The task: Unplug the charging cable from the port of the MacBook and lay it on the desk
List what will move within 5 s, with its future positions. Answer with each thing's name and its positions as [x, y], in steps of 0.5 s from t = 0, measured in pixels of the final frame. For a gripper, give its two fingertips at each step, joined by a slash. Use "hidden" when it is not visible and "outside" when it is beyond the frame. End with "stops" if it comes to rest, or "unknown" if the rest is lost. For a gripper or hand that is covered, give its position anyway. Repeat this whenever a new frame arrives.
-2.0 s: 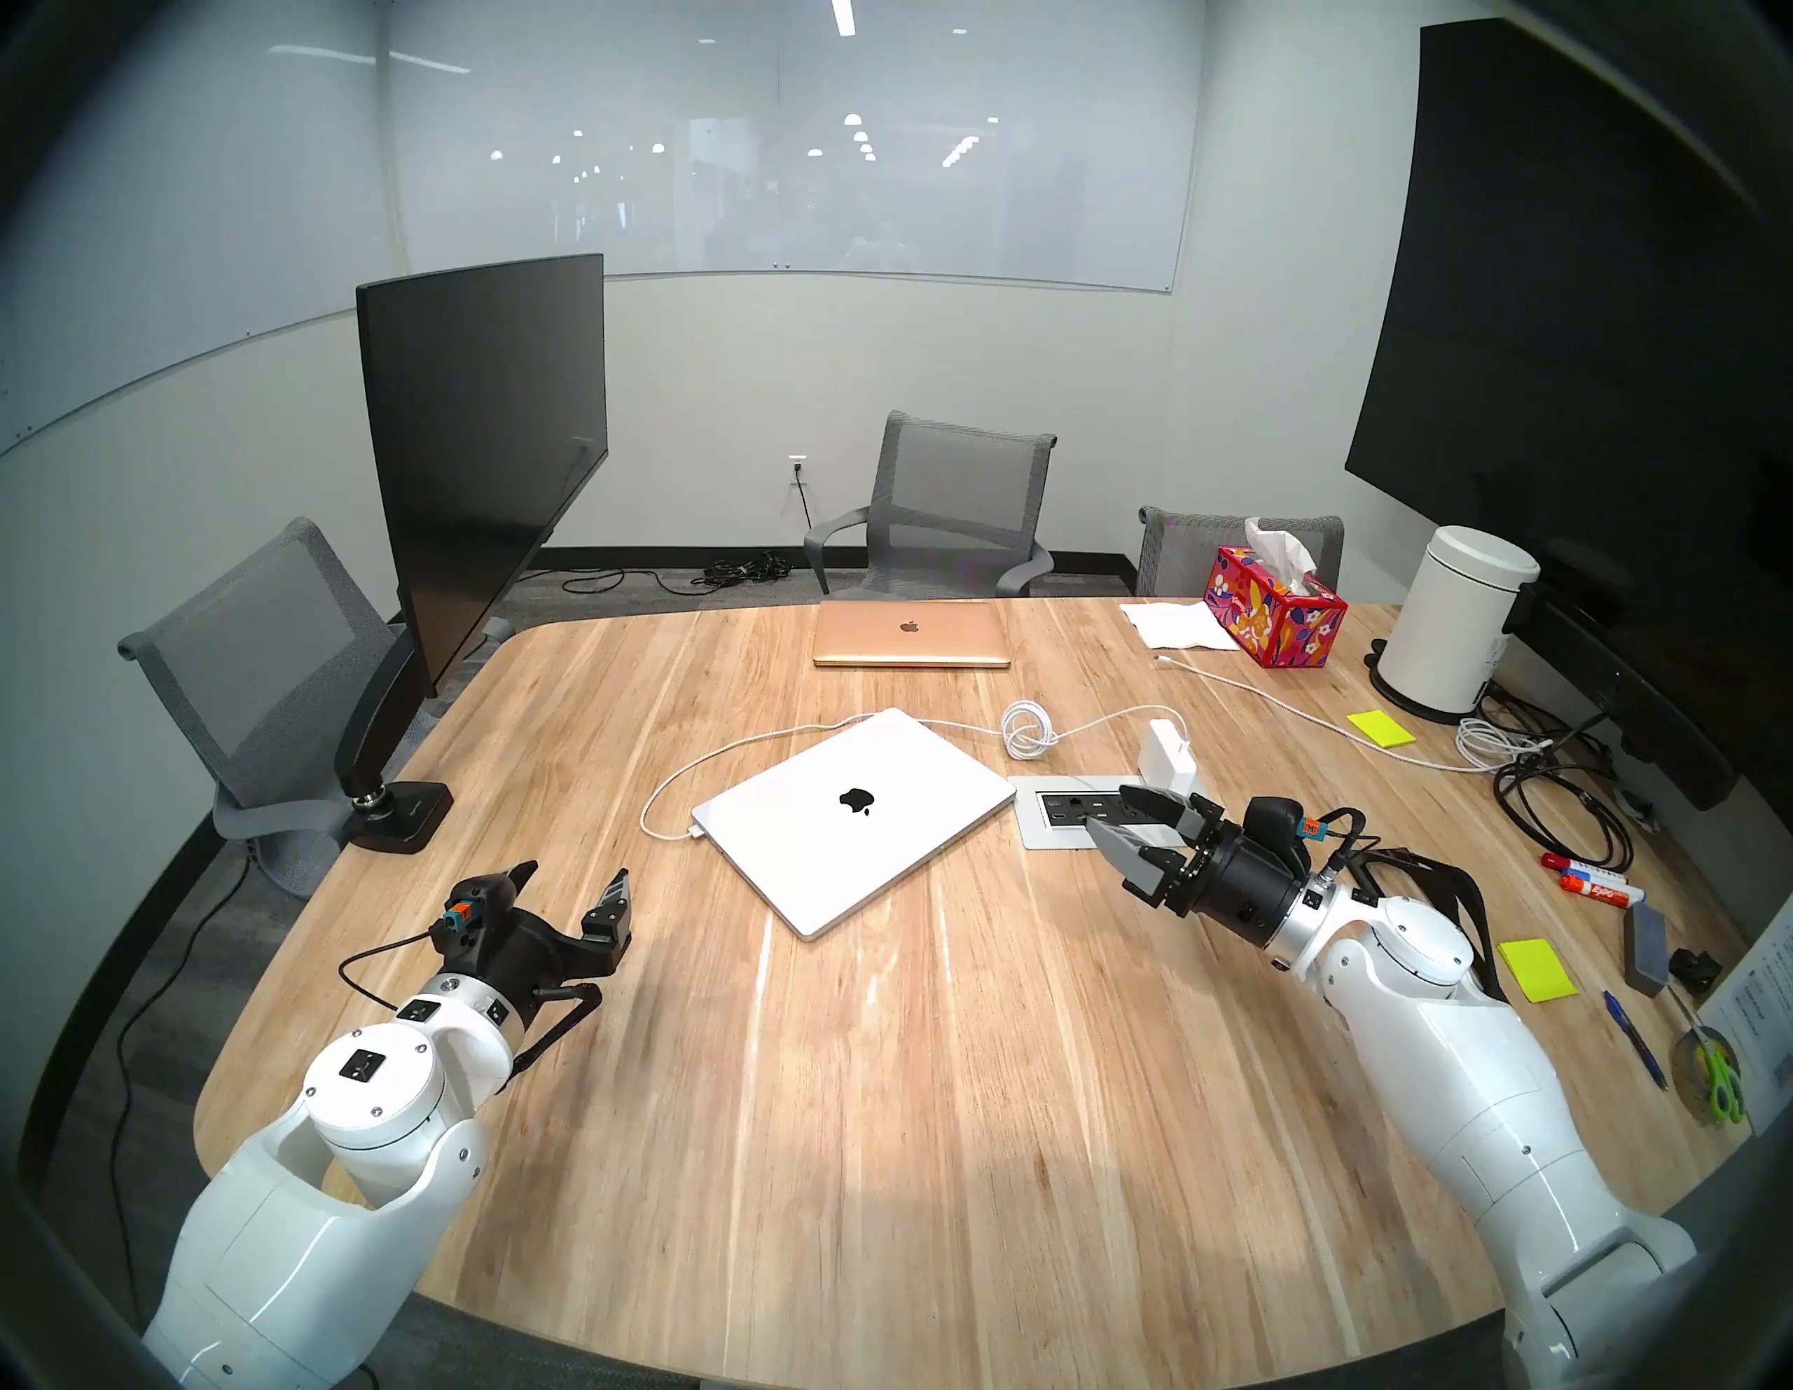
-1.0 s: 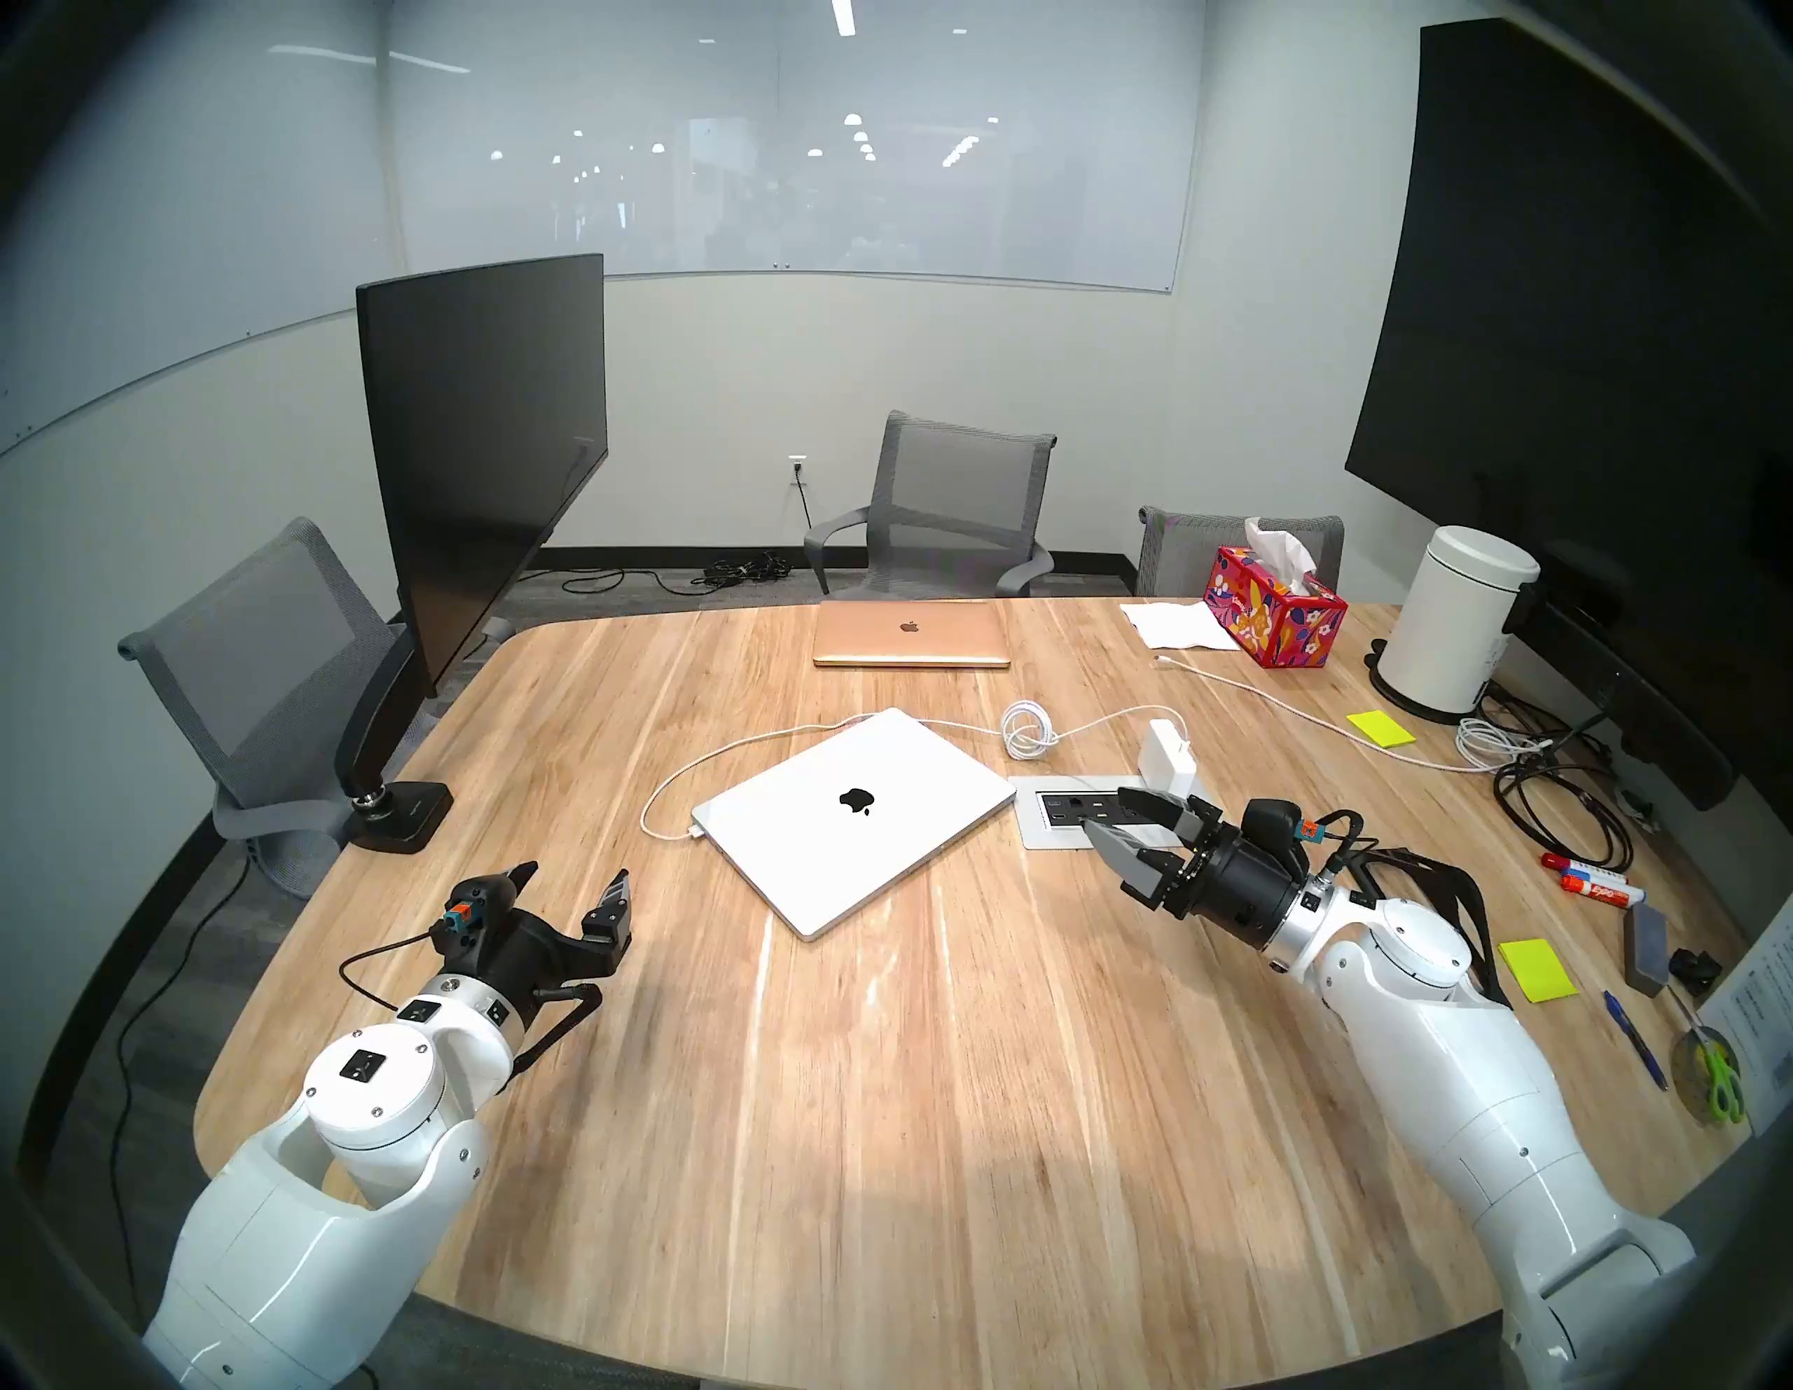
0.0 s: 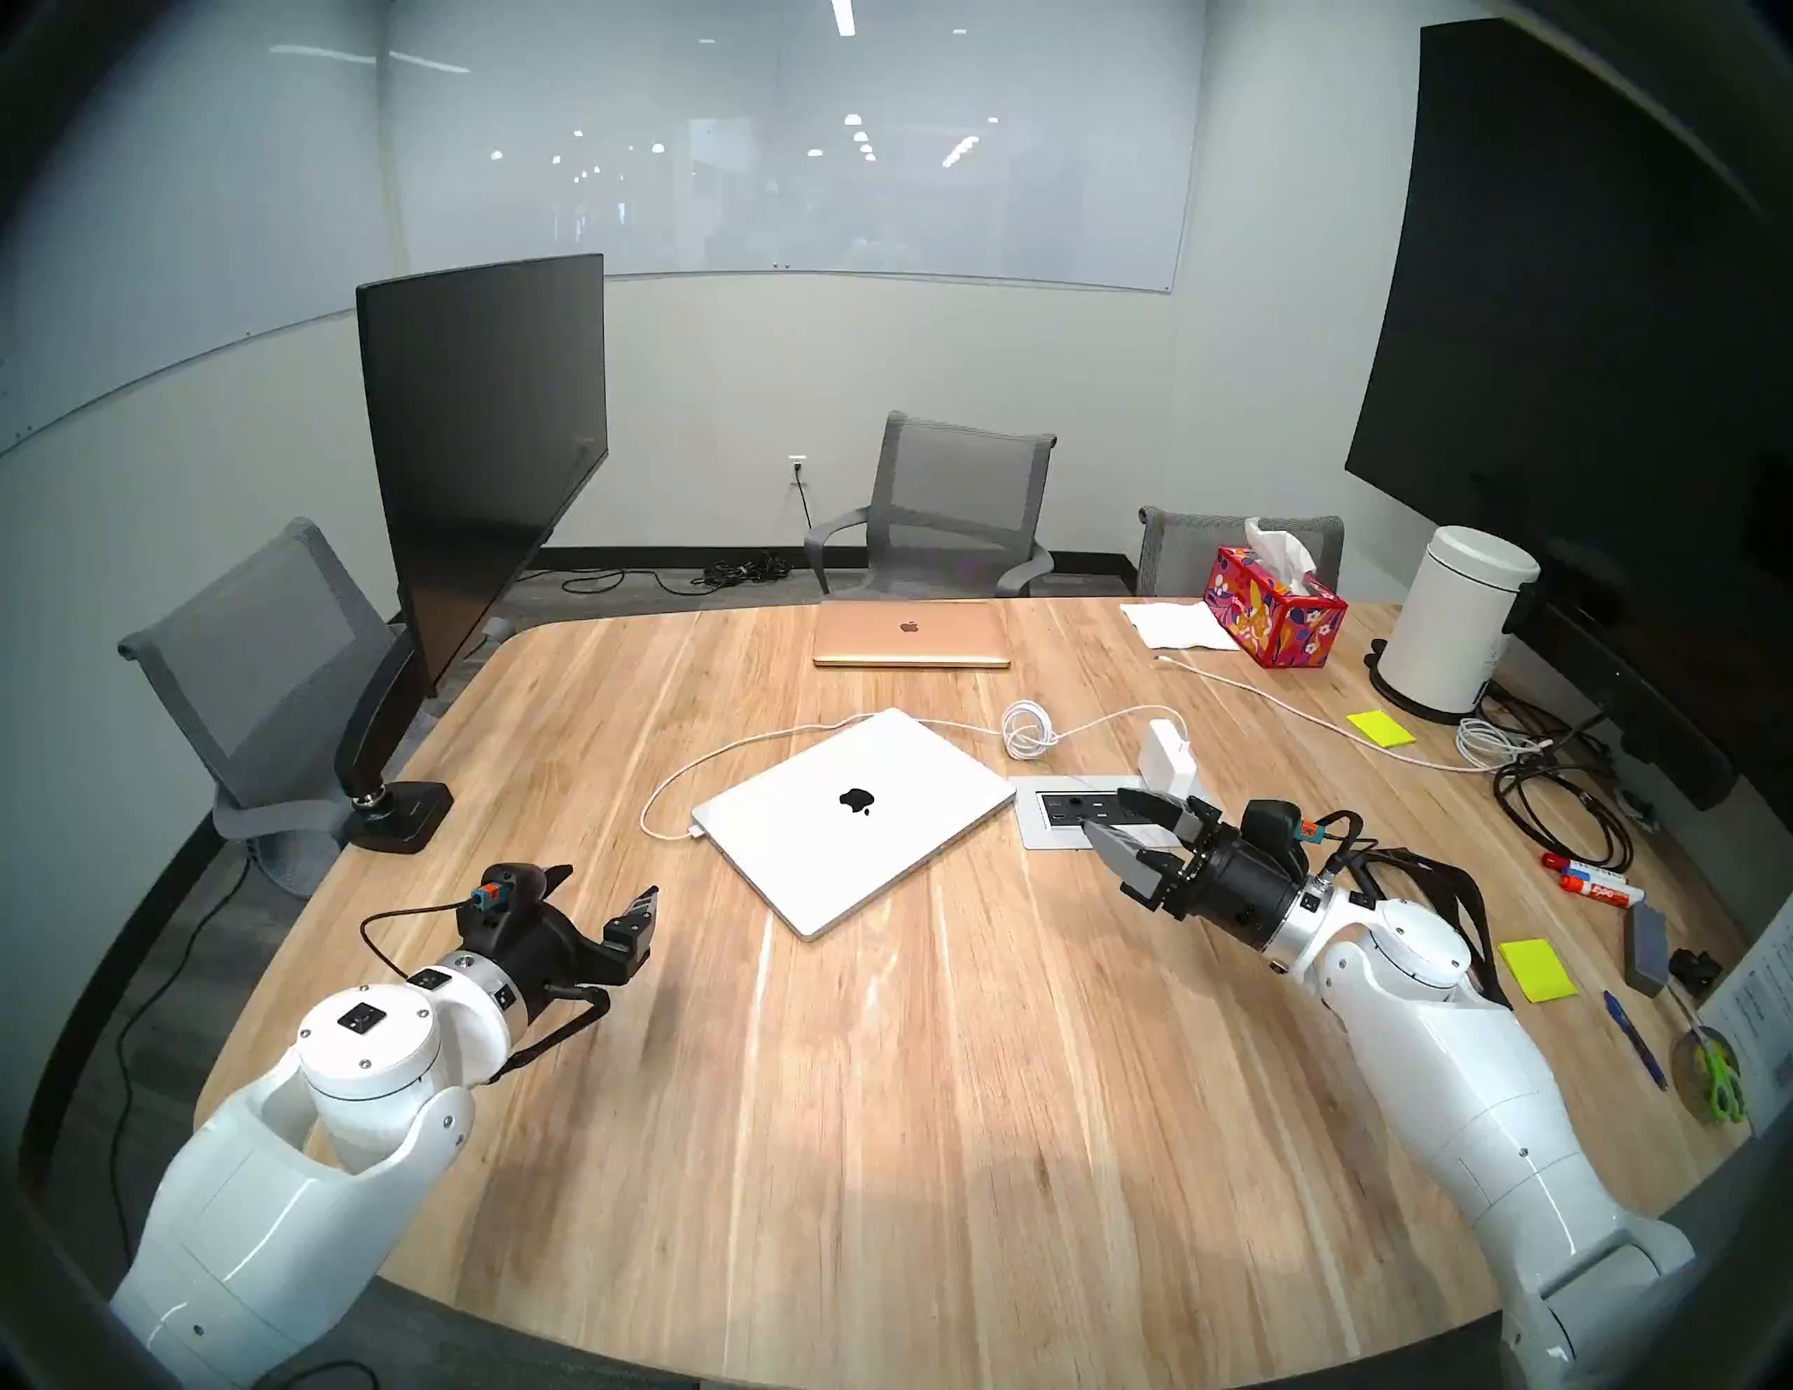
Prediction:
robot's left gripper: [575, 863]/[654, 884] [556, 839]/[625, 875] [576, 836]/[631, 884] [579, 807]/[628, 858] [616, 812]/[658, 862] [636, 816]/[675, 864] [644, 818]/[681, 863] [655, 823]/[687, 867] [660, 817]/[690, 860] [675, 830]/[681, 840] [679, 831]/[681, 833]

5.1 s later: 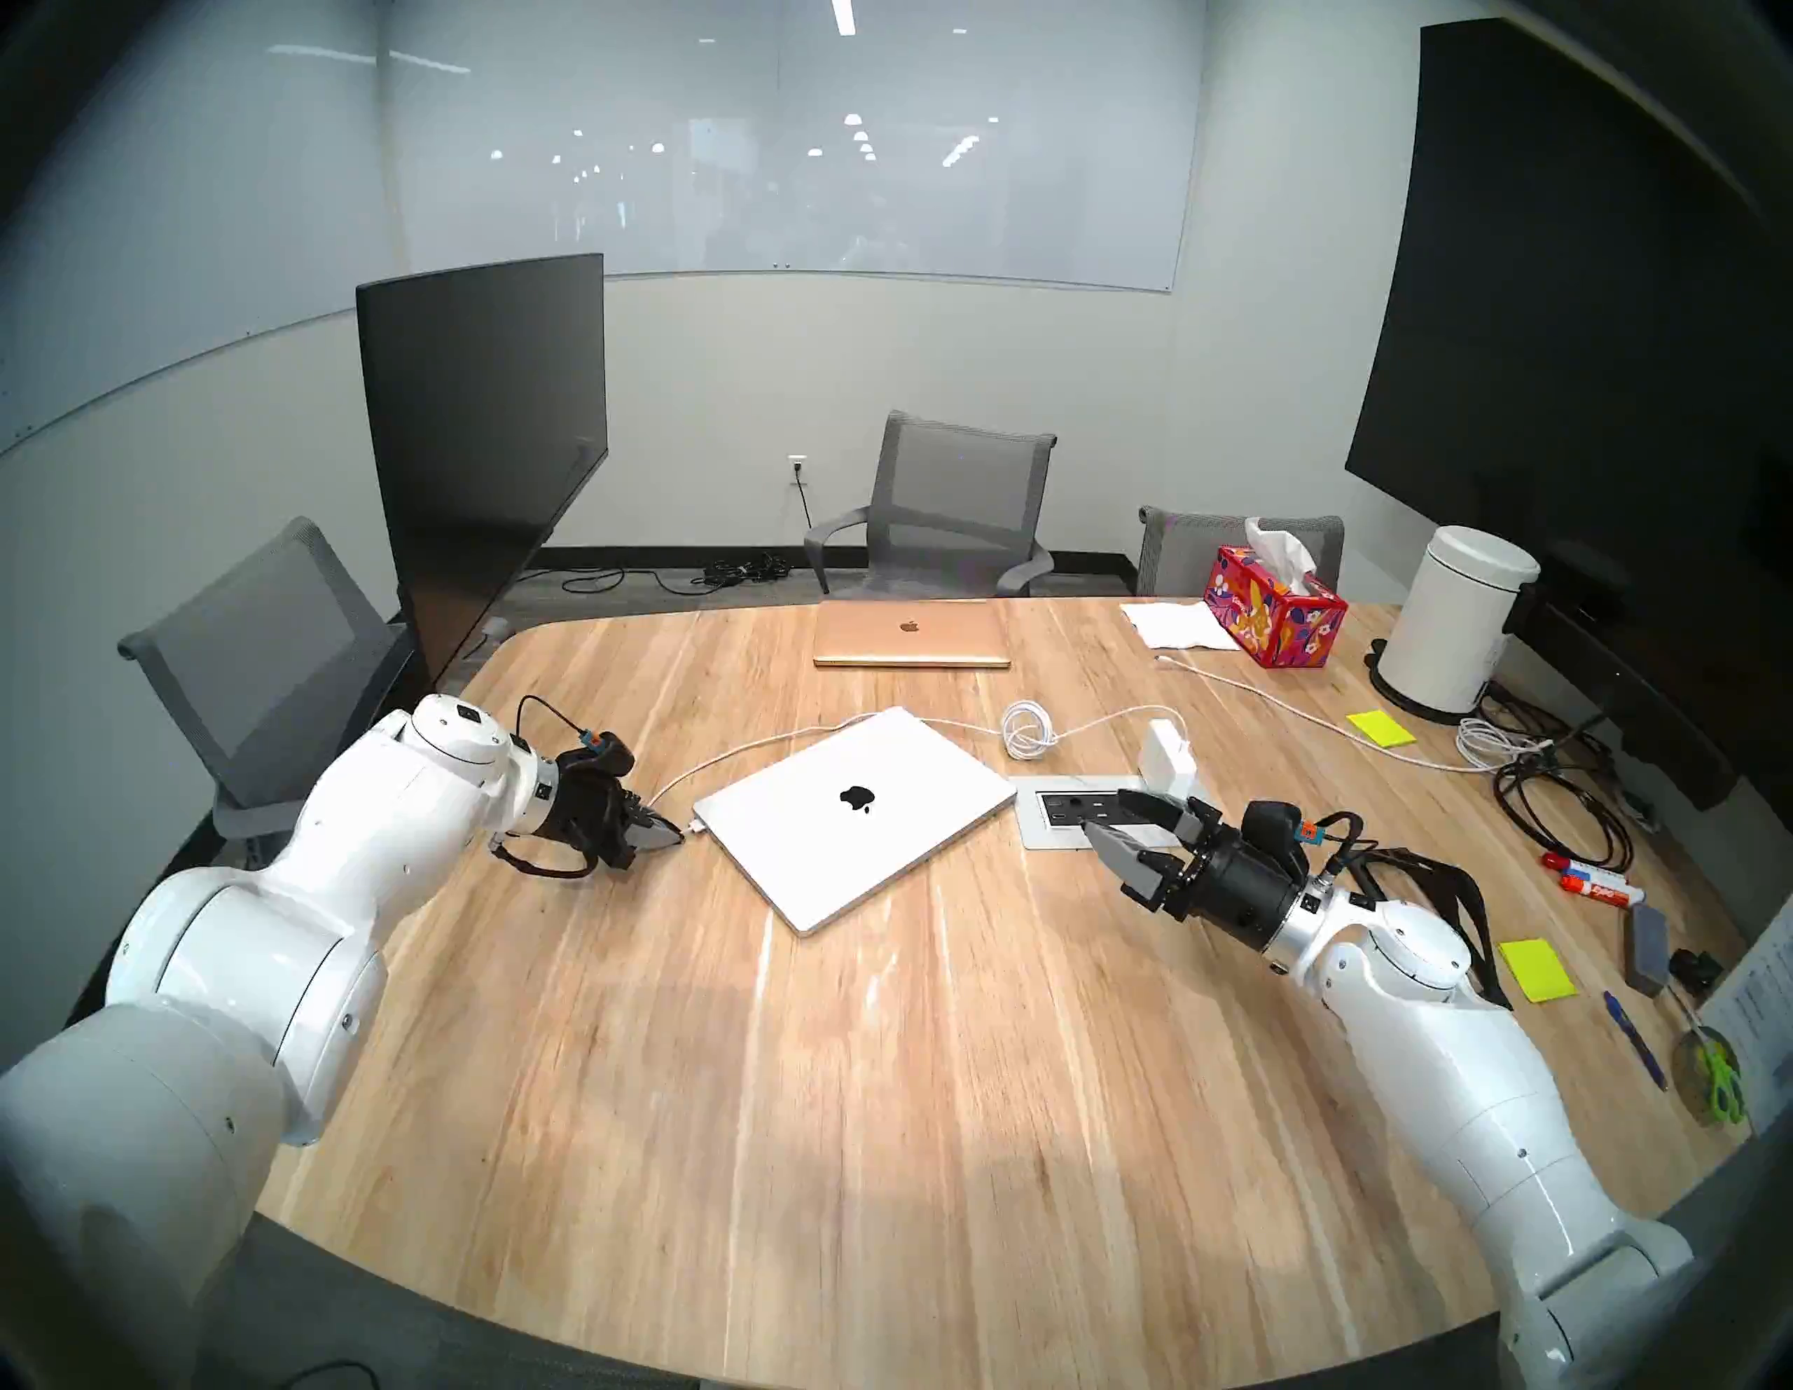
robot's left gripper: [680, 830]/[682, 832] [687, 802]/[688, 804] [692, 804]/[693, 806] [657, 843]/[658, 845] [624, 868]/[625, 870] [618, 884]/[619, 888] [614, 863]/[626, 902] [619, 811]/[635, 848] [646, 835]/[668, 874] [642, 837]/[680, 880] [625, 854]/[678, 892]

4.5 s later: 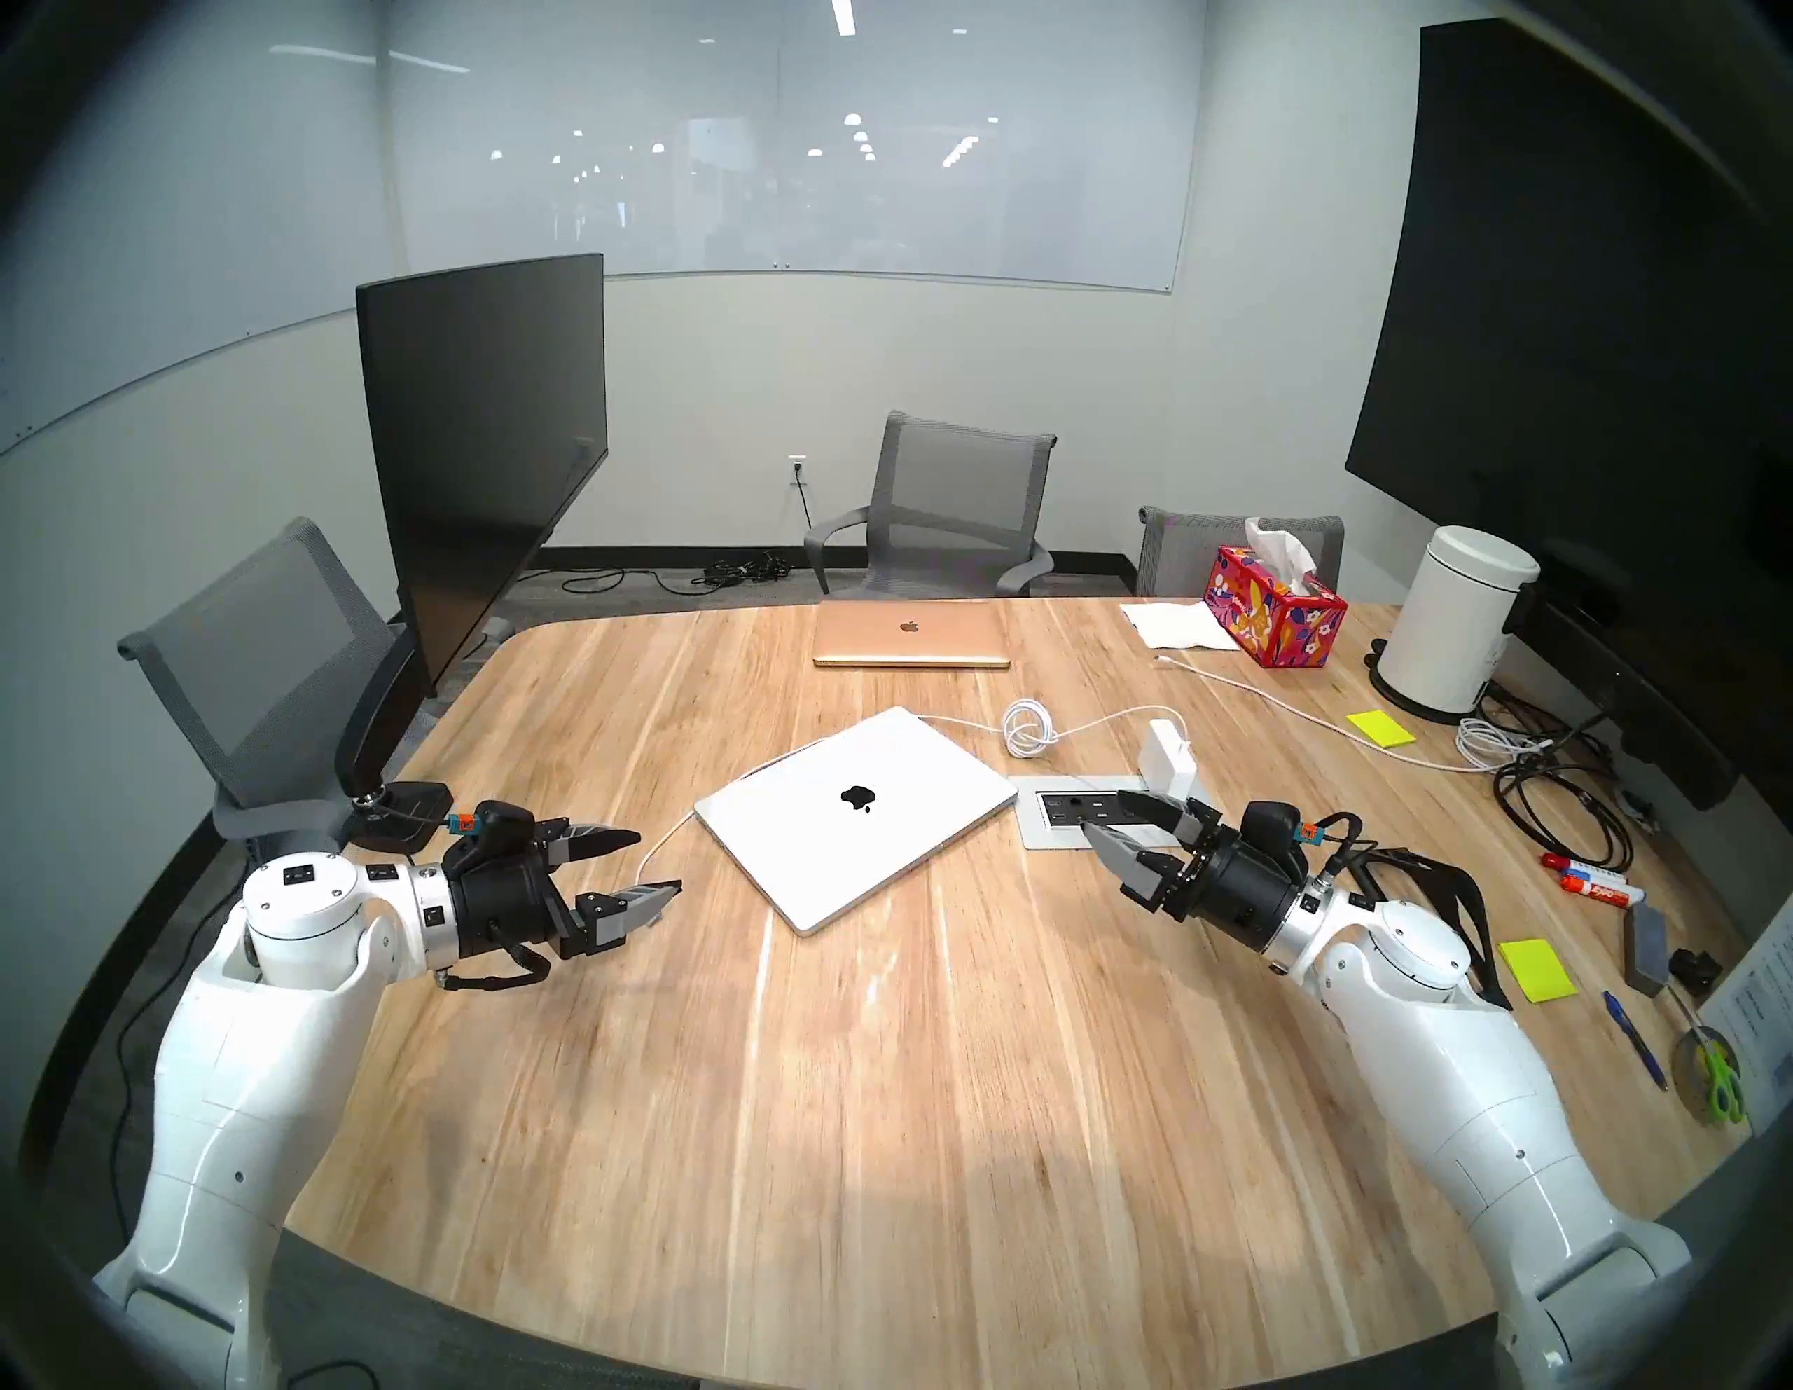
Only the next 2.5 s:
robot's left gripper: [642, 837]/[680, 880] [625, 854]/[678, 892] [579, 878]/[650, 907] [581, 900]/[654, 926] stops

